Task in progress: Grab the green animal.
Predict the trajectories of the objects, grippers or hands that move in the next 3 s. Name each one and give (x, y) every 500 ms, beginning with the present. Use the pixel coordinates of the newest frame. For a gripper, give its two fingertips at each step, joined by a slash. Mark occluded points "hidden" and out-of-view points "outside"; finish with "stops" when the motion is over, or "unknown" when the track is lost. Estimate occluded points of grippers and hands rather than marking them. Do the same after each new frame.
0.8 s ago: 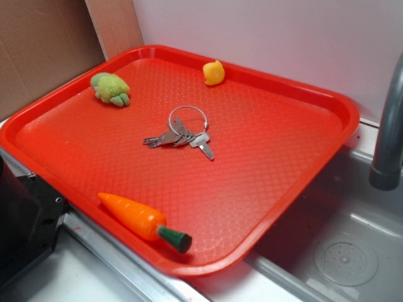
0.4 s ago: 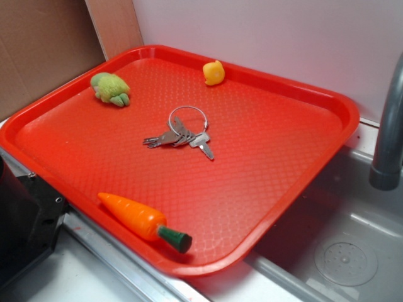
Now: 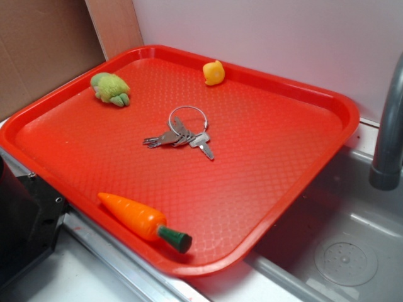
green plush animal: (111, 89) (111, 89) (111, 89) (111, 88) (111, 80) (107, 60) (102, 41)
robot's right gripper: outside (35, 19)/(87, 9) (67, 57)/(110, 35) (94, 88)/(129, 67) (100, 98)/(129, 81) (102, 82)/(128, 72) (112, 55)/(141, 49)

